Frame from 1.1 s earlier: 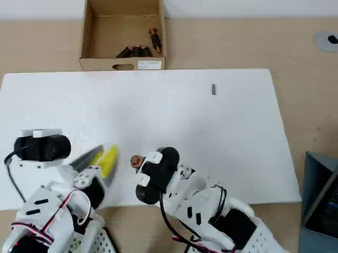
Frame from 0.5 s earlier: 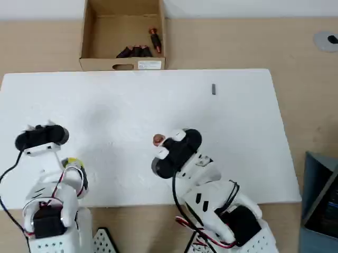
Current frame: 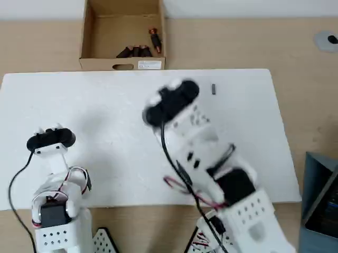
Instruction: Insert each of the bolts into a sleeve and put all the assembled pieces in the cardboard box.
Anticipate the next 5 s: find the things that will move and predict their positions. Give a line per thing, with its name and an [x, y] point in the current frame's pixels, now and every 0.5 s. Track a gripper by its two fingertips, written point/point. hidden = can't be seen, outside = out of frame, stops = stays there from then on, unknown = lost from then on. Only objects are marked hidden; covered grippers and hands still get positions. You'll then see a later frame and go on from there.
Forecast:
right gripper: [166, 117]/[175, 110] [149, 66]/[158, 60] [142, 42]/[151, 37] [138, 48]/[147, 43] [136, 53]/[146, 47] [135, 53]/[149, 46] [138, 50]/[154, 42] [164, 48]/[181, 41] [208, 59]/[228, 53] [230, 97]/[248, 95] [222, 138]/[237, 136]

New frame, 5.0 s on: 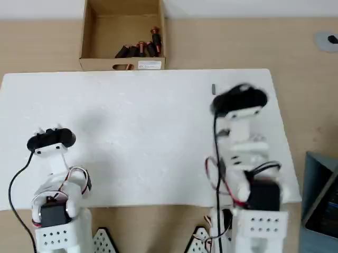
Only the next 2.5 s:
right gripper: [222, 138]/[237, 136] [210, 158]/[222, 155] stops

